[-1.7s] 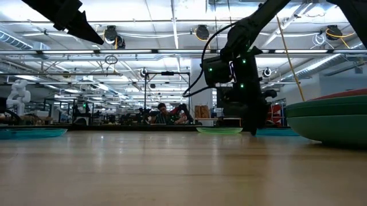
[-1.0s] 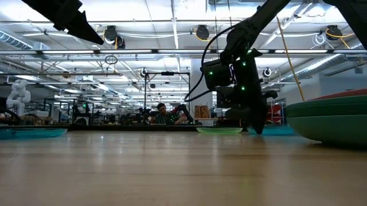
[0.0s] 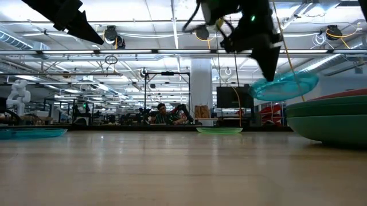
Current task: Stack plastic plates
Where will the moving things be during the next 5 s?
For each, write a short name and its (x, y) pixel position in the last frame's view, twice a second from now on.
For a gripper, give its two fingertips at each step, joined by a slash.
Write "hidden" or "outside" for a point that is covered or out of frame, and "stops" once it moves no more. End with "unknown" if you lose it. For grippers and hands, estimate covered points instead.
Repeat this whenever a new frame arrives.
translucent teal plastic plate: (284, 86) (322, 61) (350, 66) (357, 97) hidden hidden hidden hidden hidden hidden hidden
robot's left gripper: (104, 43)/(104, 43) (104, 43)/(104, 43) (104, 43)/(104, 43) (104, 43)/(104, 43) (104, 44)/(104, 44) (101, 64)/(101, 63) (41, 116)/(42, 117) (49, 122)/(51, 123) (63, 123)/(74, 124) (56, 133)/(67, 137) (57, 134)/(66, 138)
robot's right gripper: (271, 81)/(271, 81) (331, 23)/(331, 23) (341, 25)/(341, 26) (327, 38)/(325, 42) (248, 43)/(246, 43) (236, 37)/(236, 37) (246, 37)/(246, 37) stops

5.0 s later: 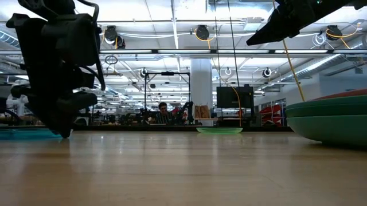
translucent teal plastic plate: (31, 133) (70, 115) (120, 88) (172, 56) (172, 60) (174, 62) (183, 57) (188, 53) stops
robot's left gripper: (57, 134)/(66, 138) (72, 127)/(72, 127) (133, 66)/(133, 66) (169, 36)/(169, 36) (171, 41)/(171, 41) (174, 43)/(174, 43) (180, 34)/(180, 34) (180, 35)/(180, 35) (181, 37)/(181, 33) stops
robot's right gripper: (247, 40)/(247, 40) (247, 40)/(247, 40) (249, 36)/(249, 36) (235, 17)/(233, 18) (212, 23)/(209, 23) (205, 39)/(203, 37) (205, 37)/(203, 36) stops

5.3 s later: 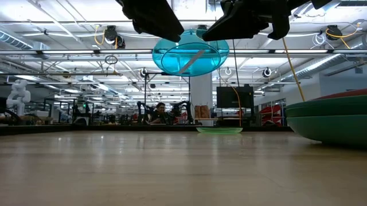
translucent teal plastic plate: (190, 53) (212, 61) (272, 53) (348, 66) hidden hidden hidden hidden hidden hidden hidden
robot's left gripper: (179, 39)/(182, 31) (174, 38)/(175, 33) (155, 42)/(154, 42) (150, 46)/(149, 47) (146, 49)/(145, 50) (140, 49)/(137, 55) (127, 40)/(128, 41) (119, 45)/(122, 45) (117, 47)/(120, 48) stops
robot's right gripper: (205, 36)/(204, 36) (218, 44)/(218, 44) (279, 26)/(279, 26) (351, 23)/(351, 23) outside (341, 42)/(336, 49) (271, 54)/(273, 57) (221, 78)/(224, 79) (208, 115)/(212, 114) (207, 127)/(210, 126) (200, 129)/(203, 128)

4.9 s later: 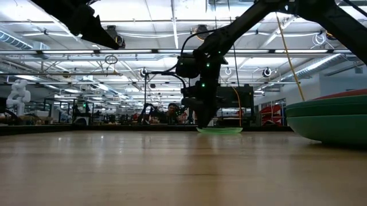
translucent light green plastic plate: (220, 130) (218, 129) (218, 120) (246, 88) (304, 65) (357, 57) hidden hidden hidden hidden hidden
robot's left gripper: (117, 47)/(120, 48) (117, 47)/(120, 48) (118, 47)/(120, 48) (118, 47)/(120, 47) (120, 43)/(123, 43) (121, 42)/(124, 42) (120, 44)/(123, 42) (117, 51)/(116, 51) (106, 54)/(104, 51) (90, 42)/(87, 33) (86, 51)/(83, 40)
robot's right gripper: (201, 127)/(205, 126) (202, 133)/(204, 132) (203, 120)/(203, 120) (222, 81)/(222, 81) (302, 26)/(302, 26) outside (344, 32)/(337, 36) (288, 34)/(286, 37) (275, 25)/(274, 26) (289, 29)/(287, 30) (294, 42)/(292, 43)

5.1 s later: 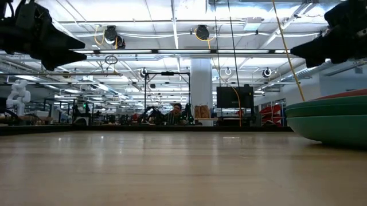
robot's right gripper: (295, 45)/(293, 46) (292, 45)/(291, 46) (285, 51)/(284, 51) stops

